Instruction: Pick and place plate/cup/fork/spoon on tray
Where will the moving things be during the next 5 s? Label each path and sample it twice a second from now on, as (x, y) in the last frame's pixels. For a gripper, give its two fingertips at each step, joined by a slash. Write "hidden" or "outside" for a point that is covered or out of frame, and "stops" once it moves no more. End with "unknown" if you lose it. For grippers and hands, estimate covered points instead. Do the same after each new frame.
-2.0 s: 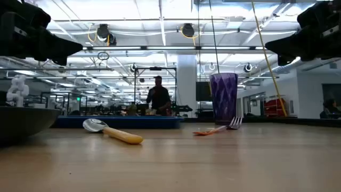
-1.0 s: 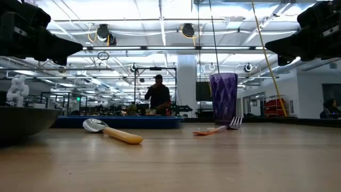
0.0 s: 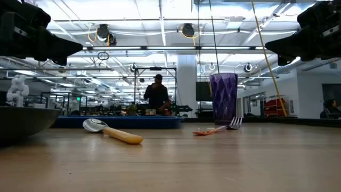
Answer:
robot's left gripper: (82, 47)/(81, 47) (82, 47)/(81, 47) (82, 47)/(81, 47) (82, 47)/(81, 47) (82, 47)/(81, 47) (82, 47)/(81, 47) (82, 45)/(81, 45) (82, 42)/(81, 41) (77, 3)/(76, 2) outside outside
robot's right gripper: (267, 51)/(267, 51) (267, 51)/(267, 51) (267, 51)/(267, 51) (267, 51)/(267, 51) (267, 51)/(267, 51) (267, 51)/(267, 51) (267, 51)/(267, 51) (267, 51)/(267, 51) (267, 51)/(267, 51) (266, 43)/(266, 43) (265, 34)/(265, 34)

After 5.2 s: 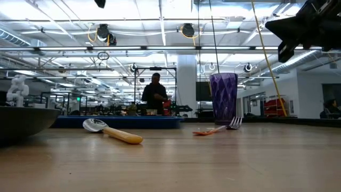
purple cup: (224, 98) (224, 98) (224, 98) (224, 98) (224, 98) (225, 98) (225, 98) (222, 90) (219, 82) (217, 72) (216, 66)
robot's left gripper: outside (135, 4)/(135, 3) (140, 0)/outside (151, 2)/(151, 1) (153, 1)/(153, 0) outside outside outside (180, 12)/(183, 8) (190, 16)/(194, 12) outside
robot's right gripper: (266, 23)/(266, 23) outside (226, 7)/(226, 7) (223, 39)/(223, 39) (224, 48)/(225, 49) (225, 72)/(225, 71) (227, 75)/(227, 75) (225, 72)/(225, 72) (221, 54)/(221, 53) (226, 47)/(226, 47) (224, 33)/(224, 33)

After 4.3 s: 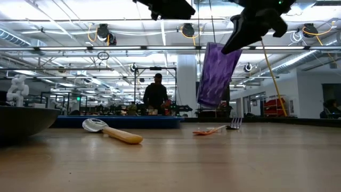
purple cup: (217, 75) (216, 68) (215, 62) (219, 57) (222, 56) (225, 55) (229, 55) (215, 73) (204, 77) (211, 83) (206, 74)
fork with orange handle: (219, 128) (219, 128) (219, 128) (219, 128) (219, 128) (219, 128) (219, 128) (219, 128) (221, 128) (232, 128) (238, 129)
robot's left gripper: (190, 16)/(194, 13) (196, 2)/outside outside (216, 5)/outside (208, 15)/(200, 12) (207, 10)/(195, 9) (207, 9)/(193, 12) (208, 14)/(194, 18) (209, 39)/(198, 43) (205, 50)/(199, 52) (195, 47)/(195, 47)
robot's right gripper: (226, 49)/(226, 49) (221, 39)/(221, 39) (232, 26)/(232, 26) (244, 23)/(243, 23) (247, 20)/(247, 20) (256, 11)/(255, 11) (262, 12)/(262, 12) (242, 40)/(241, 40) (231, 49)/(230, 49) (230, 47)/(228, 47) (231, 21)/(226, 20)

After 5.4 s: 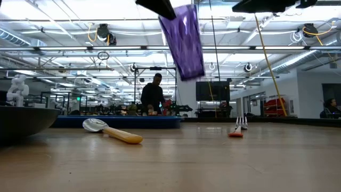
purple cup: (184, 42) (128, 36) (104, 49) (88, 68) (85, 89) (82, 98) stops
robot's left gripper: (173, 18)/(173, 18) (125, 17)/(125, 17) (103, 39)/(103, 39) (98, 51)/(98, 51) (91, 78)/(91, 78) (92, 85)/(92, 85) (91, 86)/(94, 86) (88, 81)/(92, 82) (91, 63)/(95, 64) (105, 47)/(107, 46) (112, 23)/(112, 22)
robot's right gripper: (241, 9)/(235, 9) (247, 13)/(241, 15) stops

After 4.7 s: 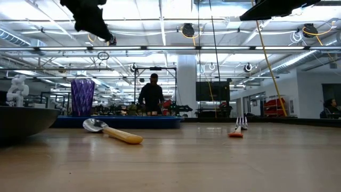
dark round plate: (11, 124) (11, 124) (11, 124) (11, 124) (11, 124) (11, 124) (11, 124) (11, 124) (14, 111) (19, 91) (48, 46)
robot's left gripper: (110, 39)/(112, 38) (115, 10)/(115, 8) outside outside outside outside outside outside outside outside outside
robot's right gripper: (247, 14)/(242, 16) (247, 14)/(242, 16) (246, 11)/(241, 14) (239, 13)/(235, 16) (231, 17)/(227, 18) stops

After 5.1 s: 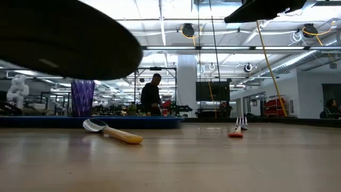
dark round plate: (55, 36) (94, 38) (132, 40) (134, 54) (131, 70) (117, 92) (110, 109) (108, 112) (107, 115) stops
robot's left gripper: outside (74, 29)/(74, 29) (113, 31)/(113, 31) (130, 38)/(130, 38) (126, 68)/(126, 68) (121, 94)/(121, 94) (116, 111)/(116, 111) (113, 111)/(114, 112) (117, 98)/(119, 100) (127, 75)/(130, 76) (131, 74)/(134, 75)
robot's right gripper: (232, 18)/(227, 19) (235, 25)/(230, 25) (235, 26)/(230, 26) (238, 31)/(233, 31) (242, 36)/(236, 36) (245, 42)/(239, 41) (244, 41)/(240, 42) (241, 42)/(242, 49) (244, 92)/(248, 96) (235, 91)/(242, 98) (242, 121)/(251, 124)

